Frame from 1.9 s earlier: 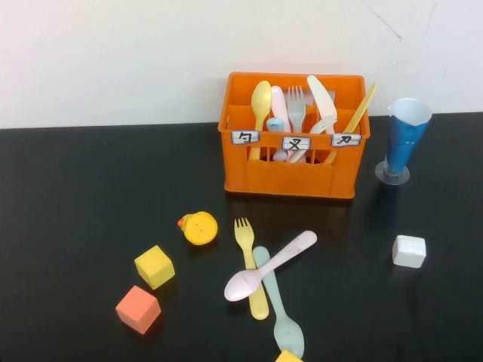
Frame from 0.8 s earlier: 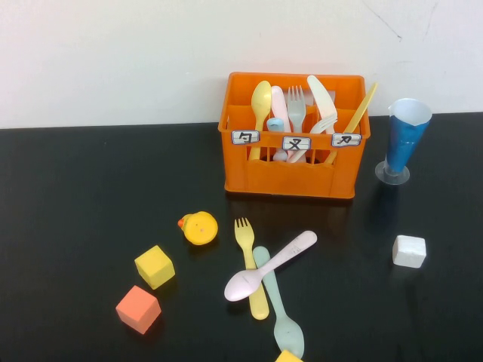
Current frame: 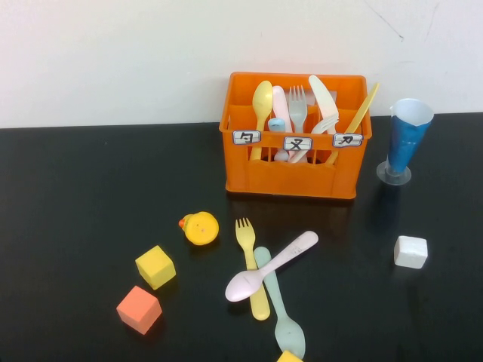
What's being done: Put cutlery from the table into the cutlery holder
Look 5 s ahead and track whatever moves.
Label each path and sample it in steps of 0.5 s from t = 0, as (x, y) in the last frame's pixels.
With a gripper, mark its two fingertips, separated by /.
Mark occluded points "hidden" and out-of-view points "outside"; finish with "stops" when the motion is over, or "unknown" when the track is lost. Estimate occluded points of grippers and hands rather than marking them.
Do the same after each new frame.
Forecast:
pink plastic spoon: (269, 267) (269, 267) (269, 267) (269, 267) (269, 268) (270, 269) (261, 279) (231, 327) (229, 357) (229, 357) (212, 336)
robot's right gripper: outside outside (440, 285)/(438, 281) (325, 290)/(306, 262) (275, 280)/(260, 259) (260, 289)/(248, 269) (250, 282)/(241, 263) (217, 244)/(216, 242) (241, 297)/(241, 278) outside/(210, 345) (226, 360)/(223, 339)

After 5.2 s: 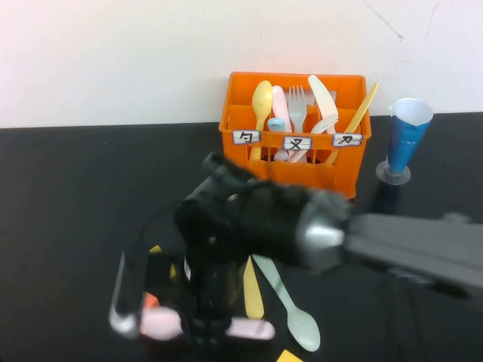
pink plastic spoon: (205, 327) (222, 186) (239, 45) (239, 106) (240, 118) stops
pale green plastic spoon: (286, 299) (286, 299) (286, 299) (286, 299) (286, 299) (286, 299) (286, 299) (287, 298) (287, 290) (267, 266) (247, 129)
yellow plastic fork: (248, 270) (248, 270) (248, 270) (248, 270) (248, 270) (248, 270) (248, 270) (243, 270) (238, 272) stops
robot's right gripper: (198, 328)/(199, 317) (166, 149)/(175, 139) (235, 47)/(245, 44) (232, 80)/(250, 73) (235, 138)/(250, 123) (291, 282)/(307, 262) (267, 275)/(288, 258) (262, 288)/(280, 269) (267, 281)/(276, 273) (249, 256)/(259, 247) (226, 112)/(239, 104)

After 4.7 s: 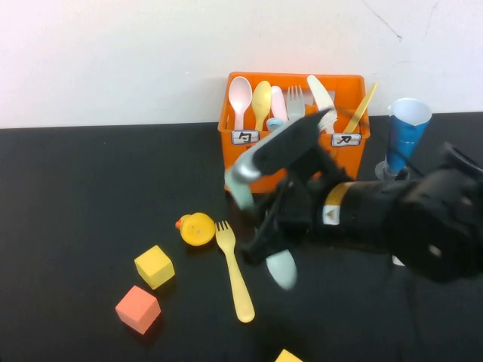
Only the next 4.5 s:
pale green plastic spoon: (261, 230) (238, 62) (224, 72) (237, 113) (243, 122) stops
robot's right gripper: (244, 211)/(254, 203) (230, 45)/(245, 38) (217, 51)/(229, 44) (222, 75)/(241, 65) (239, 87)/(257, 75) (305, 190)/(309, 185) (400, 294)/(403, 288) (472, 280)/(477, 274) outside outside

